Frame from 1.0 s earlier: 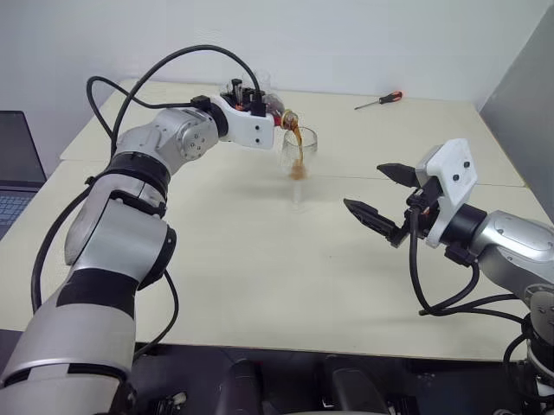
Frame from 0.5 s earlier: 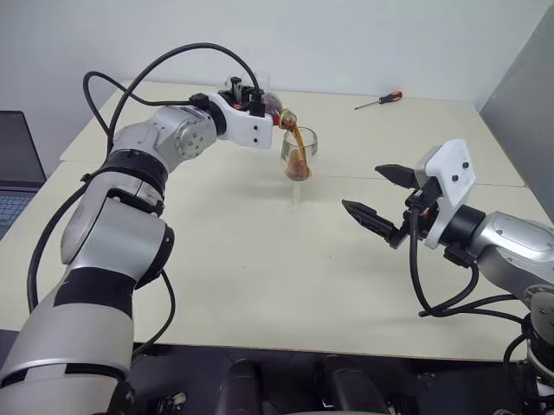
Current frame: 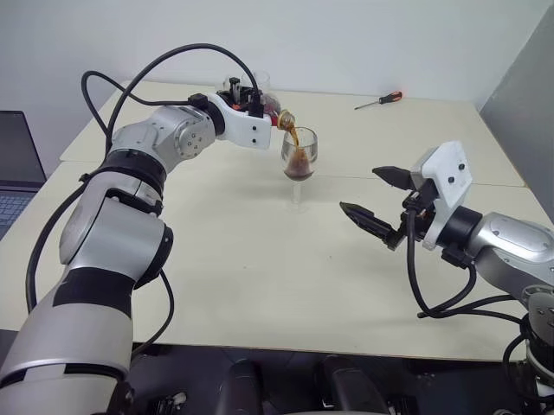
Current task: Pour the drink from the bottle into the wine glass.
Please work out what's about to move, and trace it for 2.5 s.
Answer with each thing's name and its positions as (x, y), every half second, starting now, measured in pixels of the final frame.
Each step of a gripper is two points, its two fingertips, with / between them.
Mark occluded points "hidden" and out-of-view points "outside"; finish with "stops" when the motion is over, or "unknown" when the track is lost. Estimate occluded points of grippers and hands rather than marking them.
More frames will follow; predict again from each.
plastic cola bottle with red label: (252, 99) (252, 98) (232, 129) (212, 160) (201, 172) (198, 173)
left gripper: (241, 81)/(246, 105) (241, 79)/(246, 103) (219, 119)/(235, 136) (198, 160)/(225, 169) (183, 179)/(216, 187) (170, 186)/(206, 195)
right gripper: (339, 203)/(372, 170) (339, 203)/(372, 170) (329, 202)/(360, 167) (318, 201)/(347, 163) (315, 203)/(340, 163) (318, 206)/(338, 165)

